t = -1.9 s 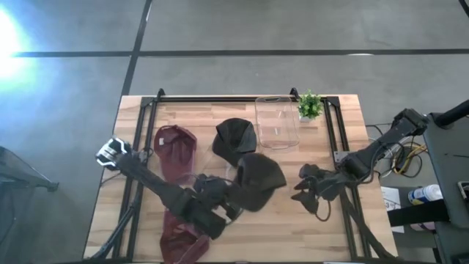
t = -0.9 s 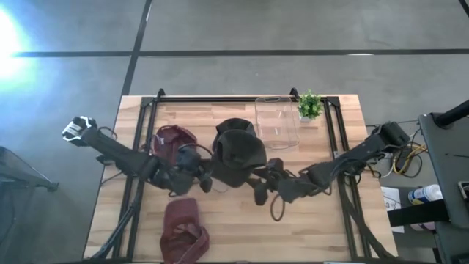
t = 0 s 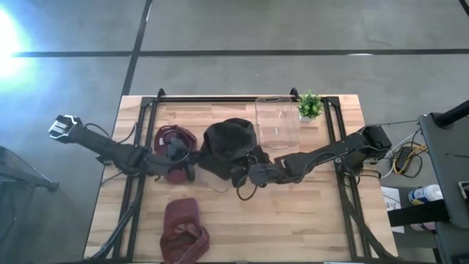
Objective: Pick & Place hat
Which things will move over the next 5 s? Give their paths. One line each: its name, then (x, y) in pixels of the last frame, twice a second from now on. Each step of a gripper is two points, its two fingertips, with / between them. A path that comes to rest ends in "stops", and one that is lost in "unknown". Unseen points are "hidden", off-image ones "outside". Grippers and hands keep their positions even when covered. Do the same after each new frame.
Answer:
black baseball cap: (226, 150) (228, 147) (229, 144) (230, 142) (233, 142) (232, 143) (230, 144) (228, 145) (228, 145) (228, 146) (224, 140)
robot's left gripper: (205, 153)/(205, 153) (209, 150)/(209, 150) (209, 144)/(209, 145) (207, 142)/(211, 147) (195, 157)/(198, 165) (196, 165)/(198, 174) (201, 171)/(202, 181) (201, 169)/(203, 179) (201, 166)/(203, 176) (188, 164)/(189, 174) (194, 166)/(196, 176)
robot's right gripper: (230, 167)/(237, 163) (232, 160)/(238, 157) (235, 157)/(235, 157) (240, 153)/(240, 153) (244, 152)/(244, 152) (238, 156)/(238, 156) (240, 155)/(240, 155) (238, 158)/(242, 157) (237, 172)/(242, 168) (245, 186)/(249, 181) (242, 170)/(245, 166)

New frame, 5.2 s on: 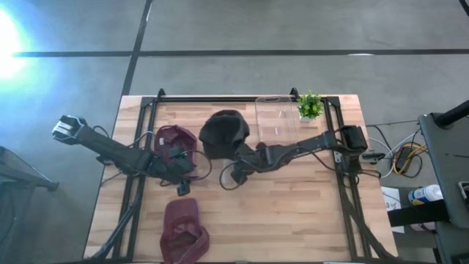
black baseball cap: (221, 136) (214, 128) (217, 125) stops
black baseball cap: (226, 133) (217, 125) stops
clear plastic bin: (222, 154) (219, 144) stops
maroon baseball cap: (183, 233) (183, 233) (183, 233) (183, 233) (183, 233) (183, 233) (183, 233) (183, 233) (183, 233) (187, 234) (207, 232)
robot's left gripper: (197, 167)/(198, 177) (200, 164)/(202, 174) (197, 157)/(201, 166) (203, 163)/(209, 169) (203, 168)/(209, 171) (196, 190)/(201, 196) (190, 217)/(188, 229) (194, 221)/(188, 231) (204, 215)/(197, 223) (198, 209)/(190, 216) (190, 209)/(188, 211)
robot's right gripper: (240, 164)/(244, 161) (240, 151)/(243, 147) (244, 155)/(247, 151) (255, 164)/(258, 159) (259, 177)/(261, 172) (257, 175)/(259, 171) (248, 185)/(249, 181) (254, 212)/(256, 207) (269, 220)/(271, 215) stops

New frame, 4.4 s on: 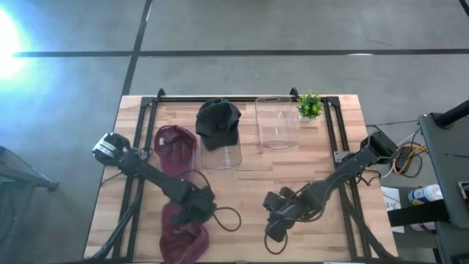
maroon baseball cap: (182, 234) (203, 232) (224, 230) (243, 219) (247, 214) (234, 229) (239, 228) (249, 229) (242, 233) stops
robot's left gripper: (200, 212)/(192, 219) (191, 207)/(187, 211) (194, 211)/(194, 212) (233, 204)/(233, 204) (221, 211)/(221, 212) (206, 225)/(206, 226) (221, 225)/(221, 225) (231, 224)/(232, 224) (217, 223)/(217, 224) (223, 225)/(223, 226) (222, 226)/(222, 226)
robot's right gripper: (269, 220)/(271, 215) (268, 219)/(270, 215) (269, 225)/(271, 221) (285, 234)/(287, 231) (280, 223)/(281, 220) (274, 224)/(276, 222) (261, 220)/(262, 218) (258, 233)/(258, 231) (271, 224)/(272, 222) (281, 233)/(282, 231) (283, 225)/(285, 223)

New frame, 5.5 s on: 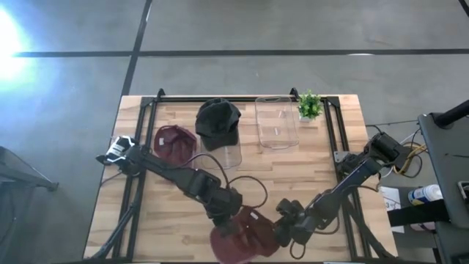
maroon baseball cap: (244, 235) (253, 237) (248, 232) (251, 229) (253, 226) (255, 222) (254, 218) (255, 215) (256, 213) (258, 216) (255, 218)
robot's left gripper: (225, 224)/(225, 224) (234, 226)/(234, 226) (229, 221)/(230, 221) (224, 221)/(225, 222) (237, 218)/(237, 218) (241, 208)/(241, 209) (239, 208)/(239, 208) (240, 205)/(240, 205) (240, 204)/(241, 205) (241, 206)/(241, 206) (241, 209)/(241, 210)
robot's right gripper: (273, 226)/(274, 225) (261, 226)/(262, 224) (277, 220)/(278, 218) (281, 226)/(282, 224) (262, 223)/(263, 221) (251, 220)/(252, 218) (253, 226)/(253, 224) (255, 225)/(256, 220) (256, 222)/(256, 214) (258, 214)/(260, 207) (261, 217)/(263, 209)

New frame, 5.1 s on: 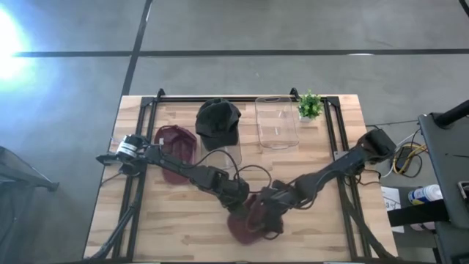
maroon baseball cap: (254, 219) (256, 215) (257, 212) (257, 216) (259, 215) (260, 215) (261, 215) (262, 214) (265, 210) (267, 208) (270, 208)
robot's left gripper: (239, 209)/(239, 209) (240, 205)/(240, 205) (241, 203)/(241, 203) (239, 209)/(240, 209) (240, 210)/(241, 211) (238, 211)/(239, 211) (243, 208)/(243, 208) (245, 205)/(245, 205) (248, 202)/(248, 203) stops
robot's right gripper: (264, 215)/(265, 207) (267, 219)/(269, 211) (270, 217)/(272, 209) (263, 206)/(266, 199) (264, 198)/(267, 193) (268, 196)/(270, 191) (270, 215)/(271, 210) (268, 226)/(270, 221) (270, 225)/(271, 218) (272, 218)/(274, 211) (279, 230)/(279, 222)

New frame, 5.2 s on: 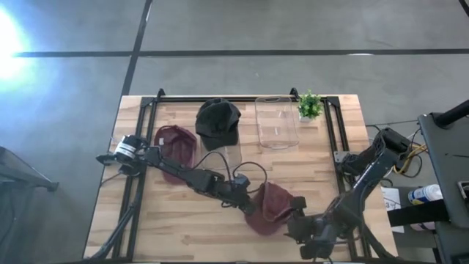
maroon baseball cap: (270, 208) (274, 209) (275, 209) (276, 210) (277, 207) (281, 174) (283, 143) (288, 122) (295, 102) (290, 98) (284, 93)
robot's left gripper: (252, 204)/(253, 204) (255, 205)/(255, 205) (256, 205)/(256, 205) (257, 207)/(257, 207) (257, 204)/(258, 205) (261, 182)/(262, 183) (262, 148)/(263, 148) (261, 125)/(261, 125) (274, 112)/(274, 112) (271, 106)/(271, 107) (263, 100)/(264, 100)
robot's right gripper: (285, 234)/(284, 225) (288, 234)/(284, 225) (288, 233)/(281, 220) (287, 230)/(280, 218) (295, 228)/(291, 215) (306, 220)/(309, 207) (303, 204)/(312, 195) (297, 192)/(306, 185) (303, 174)/(312, 167) (309, 160)/(317, 154) (311, 141)/(320, 138)

